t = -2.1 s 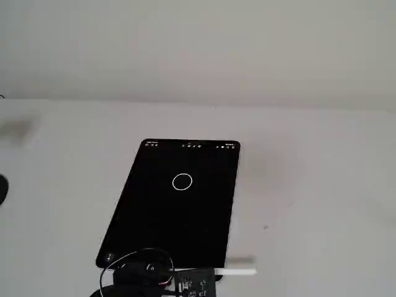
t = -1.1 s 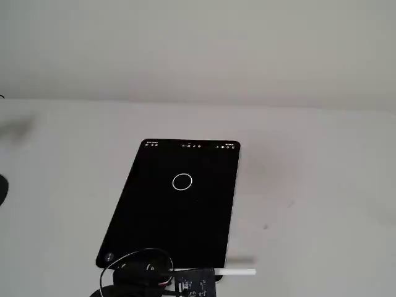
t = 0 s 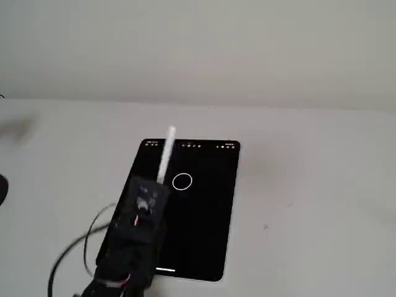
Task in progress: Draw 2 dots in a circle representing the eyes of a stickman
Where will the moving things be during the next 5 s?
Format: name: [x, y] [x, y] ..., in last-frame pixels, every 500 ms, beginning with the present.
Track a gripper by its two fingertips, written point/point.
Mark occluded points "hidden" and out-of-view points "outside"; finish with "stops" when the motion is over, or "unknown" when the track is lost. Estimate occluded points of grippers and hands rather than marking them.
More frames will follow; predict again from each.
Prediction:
white stylus: [162, 173] [173, 146] [177, 137] [179, 136] [179, 137] [179, 139] [178, 141] [177, 141] [175, 142] [177, 142] [176, 135]
black robot gripper: [161, 210]/[150, 208] [180, 178]/[170, 179] [184, 167]/[173, 168] [185, 165]/[175, 166] [185, 166]/[174, 166] [185, 167]/[174, 168] [185, 168]/[174, 169] [184, 169]/[174, 170] [183, 169]/[173, 170] [184, 170]/[173, 170] [183, 165]/[172, 165]

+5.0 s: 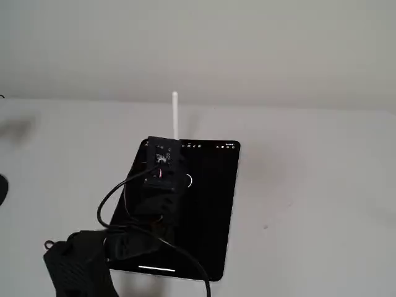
white stylus: [176, 135] [177, 140] [178, 140] [181, 139] [181, 140] [181, 140] [189, 137] [197, 133] [202, 136] [195, 164] [189, 211]
black robot gripper: [183, 165]/[172, 165] [186, 169]/[175, 170] [186, 169]/[175, 170] [189, 166]/[179, 168] [189, 168]/[179, 169] [189, 168]/[179, 169] [188, 166]/[178, 165] [186, 165]/[177, 161] [180, 167]/[172, 159] [154, 180]/[150, 168] [144, 225]/[140, 211]

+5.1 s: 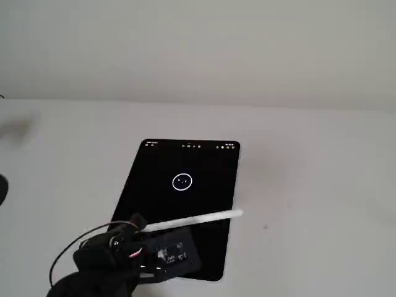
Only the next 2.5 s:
white stylus: [188, 222] [195, 248] [202, 275] [203, 280] stops
black robot gripper: [142, 235]/[139, 221] [147, 258]/[145, 245] [152, 280]/[152, 268] [153, 285]/[153, 273] stops

